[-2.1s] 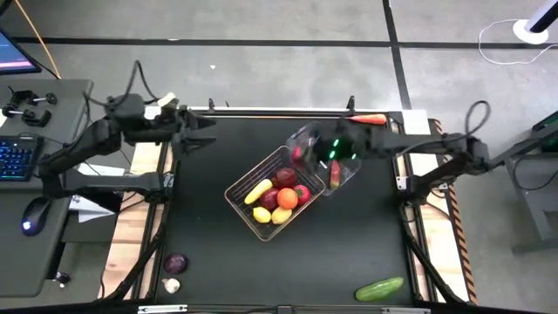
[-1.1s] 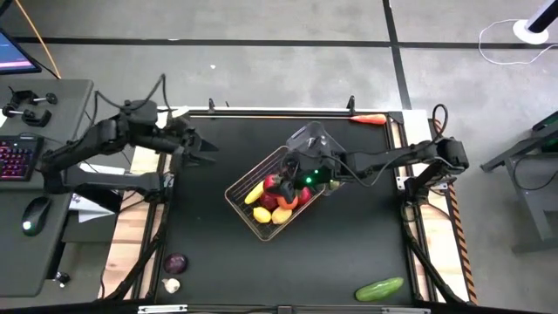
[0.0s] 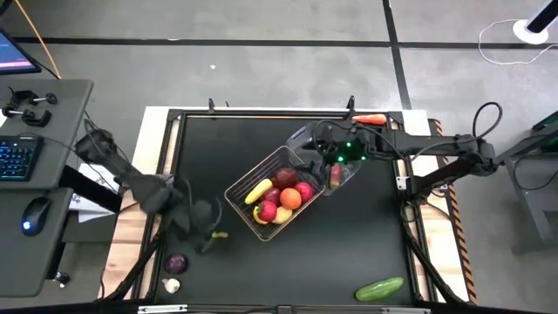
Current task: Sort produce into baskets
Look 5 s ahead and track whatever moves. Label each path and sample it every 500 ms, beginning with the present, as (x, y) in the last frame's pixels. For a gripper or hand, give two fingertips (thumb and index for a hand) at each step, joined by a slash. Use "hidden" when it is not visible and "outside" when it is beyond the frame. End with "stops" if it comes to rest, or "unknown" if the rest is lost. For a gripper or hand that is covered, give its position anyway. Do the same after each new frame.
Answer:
purple onion: (175, 263) (175, 263) (175, 263) (175, 263) (183, 266) (228, 226) (273, 187) (317, 147) (310, 160) stops
left gripper: (199, 251)/(181, 241) (190, 262)/(174, 249) (180, 273)/(167, 258) (179, 273)/(167, 258) (187, 275)/(175, 261) (239, 231)/(223, 226) (291, 186)/(270, 190) (343, 142)/(317, 155) (298, 168)/(281, 177) (203, 261)/(188, 264) (179, 293)/(162, 287)
right gripper: (294, 168)/(302, 147) (294, 169)/(300, 148) (295, 170)/(299, 150) (295, 170)/(299, 150) (295, 170)/(299, 150) (306, 161)/(307, 139) (317, 151)/(316, 128) (328, 142)/(324, 117) (320, 141)/(327, 121) (321, 147)/(330, 126) (321, 147)/(330, 126)

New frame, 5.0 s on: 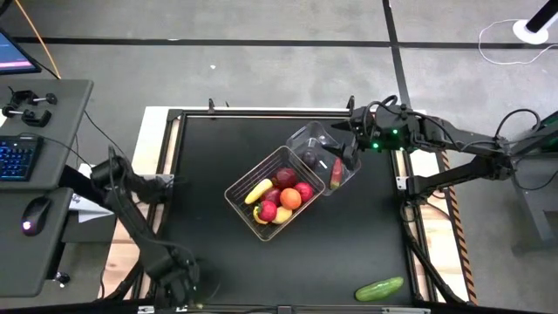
white garlic bulb: hidden hidden hidden (241, 205) (305, 157) (327, 186) stops
left gripper: (179, 293)/(162, 287) (188, 290)/(174, 287) (198, 287)/(187, 287) (245, 202)/(236, 212) (308, 146)/(297, 158) (318, 146)/(300, 163) (280, 132)/(278, 147) (257, 125)/(265, 139) stops
right gripper: (321, 147)/(330, 126) (321, 147)/(330, 126) (321, 147)/(330, 126) (322, 145)/(332, 125) (322, 140)/(333, 123) (330, 152)/(344, 138) (359, 230)/(375, 222) (376, 277)/(392, 283) (375, 276)/(388, 297) (372, 277)/(383, 297) (369, 278)/(378, 297)

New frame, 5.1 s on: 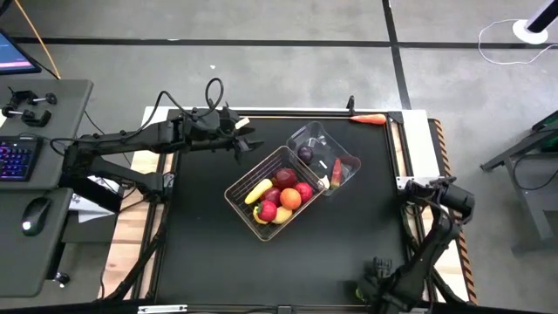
green cucumber: (378, 289) (365, 239) hidden (323, 161) stops
orange carrot: (369, 119) (369, 119) (369, 119) (369, 119) (369, 119) (369, 119) (369, 119) (369, 121) (372, 126) (368, 126) (355, 109)
left gripper: (256, 129)/(264, 142) (237, 105)/(245, 120) (230, 108)/(239, 126) (229, 110)/(237, 128) (232, 115)/(241, 132) (249, 111)/(250, 120) (256, 113)/(254, 118) (256, 114)/(253, 119) (257, 118)/(254, 121) (259, 119)/(256, 122) (260, 100)/(260, 109)
right gripper: (369, 278)/(377, 297) (356, 245)/(368, 235) (328, 181)/(331, 164) (316, 148)/(321, 132) (361, 122)/(366, 113) (367, 125)/(367, 112) (370, 127)/(369, 113) (372, 128)/(370, 115) (376, 132)/(371, 120) (372, 131)/(367, 121) (351, 111)/(359, 106)
hand on the right: outside outside outside outside outside (370, 275)/(350, 294) (371, 275)/(350, 290) (375, 278)/(353, 288) (372, 281)/(350, 291) (371, 294)/(351, 306) outside

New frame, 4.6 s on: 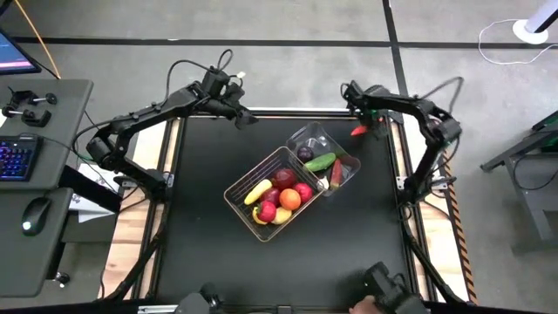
orange carrot: (367, 126) (352, 105) (339, 127) (330, 149) (336, 166) stops
left gripper: (259, 119)/(256, 122) (260, 95)/(261, 106) (262, 129)/(262, 136) (255, 153)/(254, 157) (219, 143)/(218, 146) (208, 142)/(208, 145) (208, 155)/(208, 158) (212, 159)/(211, 161) (214, 159)/(213, 161) stops
right gripper: (371, 131)/(366, 120) (345, 106)/(357, 103) (332, 129)/(342, 122) (322, 149)/(331, 140) (326, 156)/(337, 149) (332, 162)/(341, 155) (340, 174)/(342, 159) (357, 187)/(361, 179) (360, 185)/(361, 181) (353, 185)/(354, 183) (350, 184)/(350, 181)

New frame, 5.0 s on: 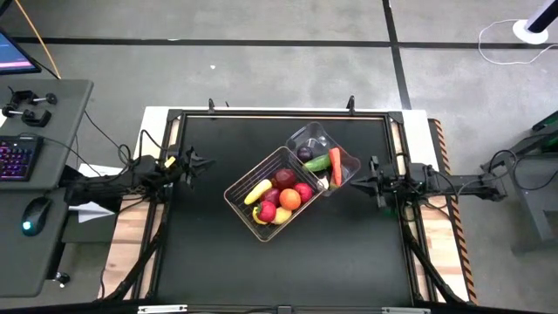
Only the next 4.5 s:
hand on the left: outside outside outside outside outside outside (6, 259)/(33, 241) (11, 228)/(41, 216) (16, 219)/(28, 204) (15, 220)/(28, 205)

